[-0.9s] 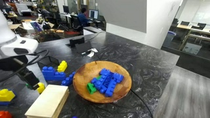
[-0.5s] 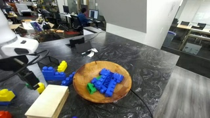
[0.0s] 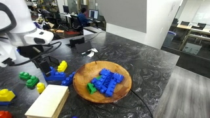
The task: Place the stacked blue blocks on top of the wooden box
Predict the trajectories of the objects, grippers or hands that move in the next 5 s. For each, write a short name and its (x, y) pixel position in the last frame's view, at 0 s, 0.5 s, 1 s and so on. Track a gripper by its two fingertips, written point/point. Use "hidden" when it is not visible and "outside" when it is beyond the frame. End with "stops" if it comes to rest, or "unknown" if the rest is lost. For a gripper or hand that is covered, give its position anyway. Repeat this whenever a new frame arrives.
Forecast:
stacked blue blocks: (53, 74) (53, 74) (53, 74) (53, 74) (53, 74) (53, 74) (53, 74) (54, 74) (55, 70) (56, 65) (56, 63)
gripper: (48, 75)/(39, 67) (49, 75)/(41, 67) (47, 71)/(41, 63) (52, 68)/(48, 60) (50, 72)/(50, 63) (48, 76)/(53, 67) (49, 76)/(54, 68) (52, 75)/(54, 71) (54, 71)/(56, 68) (54, 65)/(56, 62) (55, 63)/(56, 60)

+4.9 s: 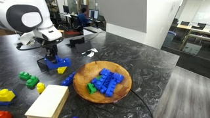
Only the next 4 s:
stacked blue blocks: (57, 62) (49, 69) (38, 83) (39, 90) (40, 95) (42, 95) (48, 97) stops
gripper: (56, 63)/(56, 59) (48, 70)/(49, 66) (37, 84)/(39, 79) (40, 94)/(39, 88) (41, 96)/(38, 91) (43, 97)/(40, 92) (50, 98)/(46, 94) (50, 99)/(45, 95) (55, 95)/(46, 87)

